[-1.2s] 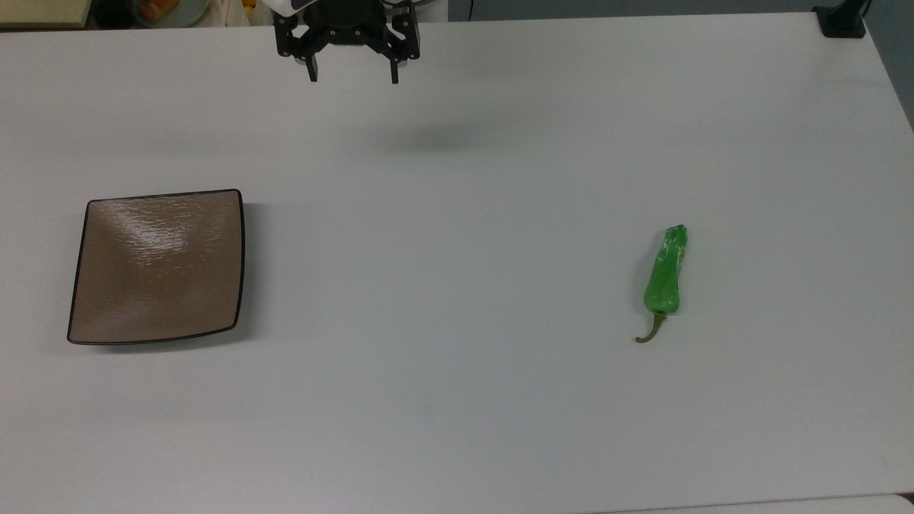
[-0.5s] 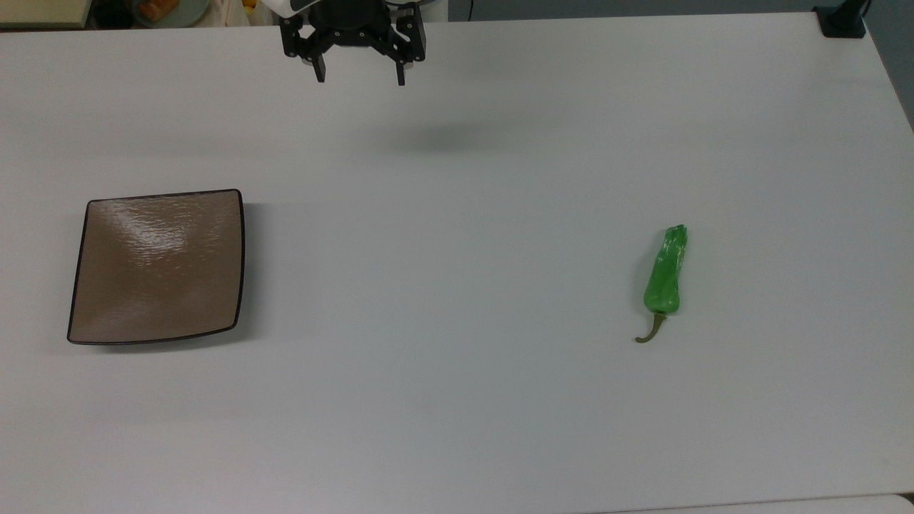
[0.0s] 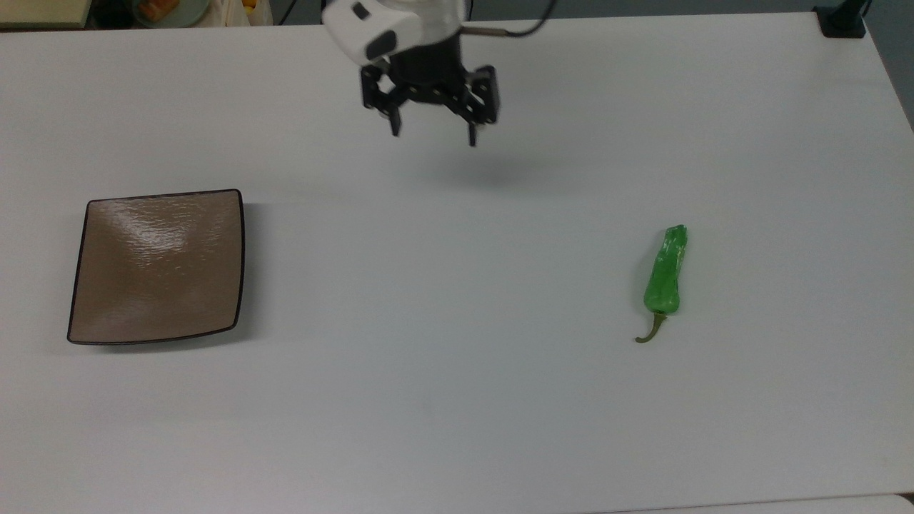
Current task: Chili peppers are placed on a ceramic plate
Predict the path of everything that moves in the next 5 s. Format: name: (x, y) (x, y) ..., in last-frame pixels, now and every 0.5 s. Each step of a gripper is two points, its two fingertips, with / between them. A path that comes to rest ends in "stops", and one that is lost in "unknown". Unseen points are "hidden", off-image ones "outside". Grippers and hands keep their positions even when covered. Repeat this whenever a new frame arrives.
green chili pepper: (664, 276) (664, 276) (664, 276) (664, 276) (664, 276) (664, 276) (661, 276) (656, 277) (624, 243) (556, 241) (427, 265)
gripper: (398, 131)/(468, 140) (511, 182)/(580, 192) (607, 219)/(680, 222) (659, 248)/(726, 253) (655, 260)/(720, 268) (652, 264)/(713, 272) (664, 275)/(687, 278) (648, 272)/(670, 275) (615, 233)/(637, 234) (537, 231)/(559, 231) (412, 253)/(434, 252)

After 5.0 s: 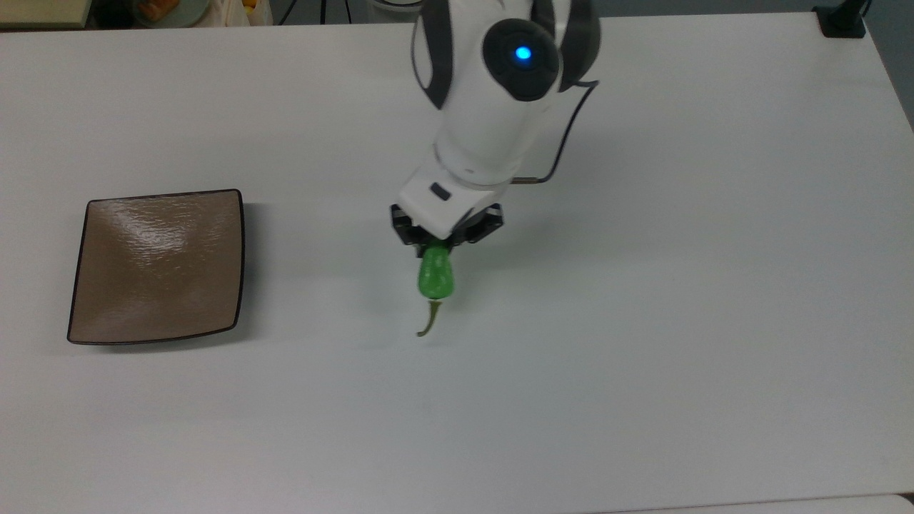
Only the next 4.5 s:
green chili pepper: (437, 264) (318, 267) (204, 264) (160, 270) (156, 278) stops
gripper: (423, 252)/(445, 252) (298, 255)/(323, 257) (184, 253)/(211, 258) (149, 253)/(175, 258) (129, 245)/(187, 256) (152, 230)/(228, 243) (275, 155)/(348, 160) (332, 86)/(407, 85) (337, 78)/(410, 80) (328, 74)/(400, 75)

